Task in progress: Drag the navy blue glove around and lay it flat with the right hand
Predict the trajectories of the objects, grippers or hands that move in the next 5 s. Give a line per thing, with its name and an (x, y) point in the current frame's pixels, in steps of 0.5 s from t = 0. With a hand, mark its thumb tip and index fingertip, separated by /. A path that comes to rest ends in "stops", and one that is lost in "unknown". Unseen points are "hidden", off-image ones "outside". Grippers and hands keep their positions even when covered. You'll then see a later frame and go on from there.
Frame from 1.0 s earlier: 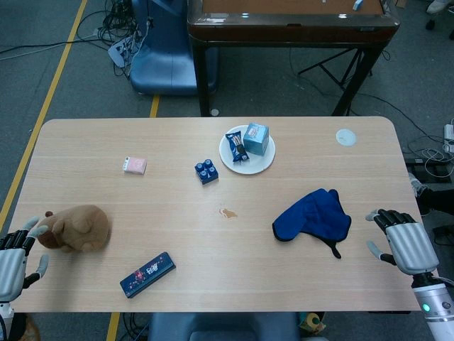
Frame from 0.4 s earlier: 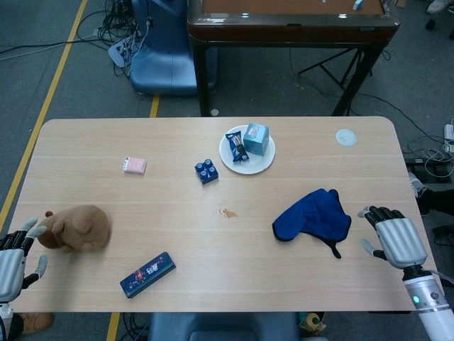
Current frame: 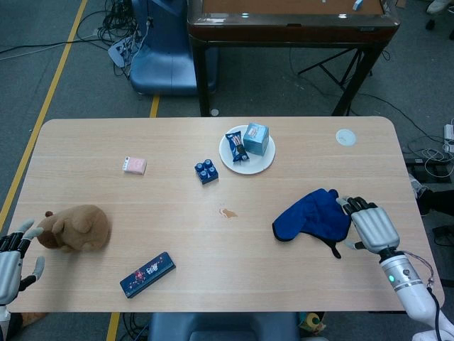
navy blue glove: (314, 218) (314, 218) (314, 218) (313, 219) (312, 219) (290, 212) (254, 214) (232, 221) (234, 213) (228, 212) (211, 221)
left robot hand: (42, 256)/(43, 229) (39, 259)/(40, 231) (40, 259)/(40, 231) (40, 259)/(40, 231) (39, 259)/(40, 231) (37, 260)/(38, 232) (35, 262)/(35, 233) (33, 263)/(34, 235) (32, 265)/(32, 236) stops
right robot hand: (345, 242)/(337, 200) (333, 233)/(323, 194) (326, 229)/(316, 193) (322, 229)/(311, 194) (321, 222)/(315, 203) (302, 218)/(297, 199) (266, 220)/(259, 202) (244, 224)/(237, 208) (246, 215)/(241, 200) (240, 214)/(234, 200) (223, 225)/(216, 212)

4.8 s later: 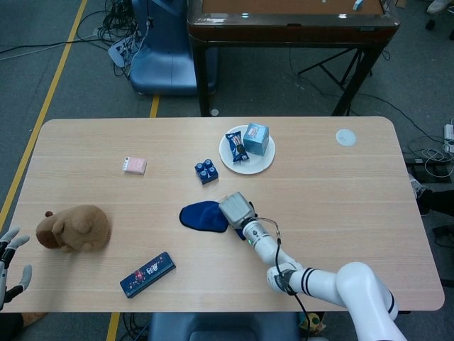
navy blue glove: (216, 217) (205, 228) (226, 207) (235, 198) (225, 198) (210, 207) (212, 207) (222, 204) (255, 199) (284, 201) (286, 209)
right robot hand: (228, 222)/(221, 208) (216, 230)/(209, 218) (237, 210)/(231, 196) (243, 201)/(238, 187) (233, 204)/(227, 191) (218, 214)/(211, 201) (221, 213)/(214, 200) (232, 209)/(226, 195) (267, 204)/(260, 186) (298, 208)/(290, 183) (314, 209)/(305, 174)

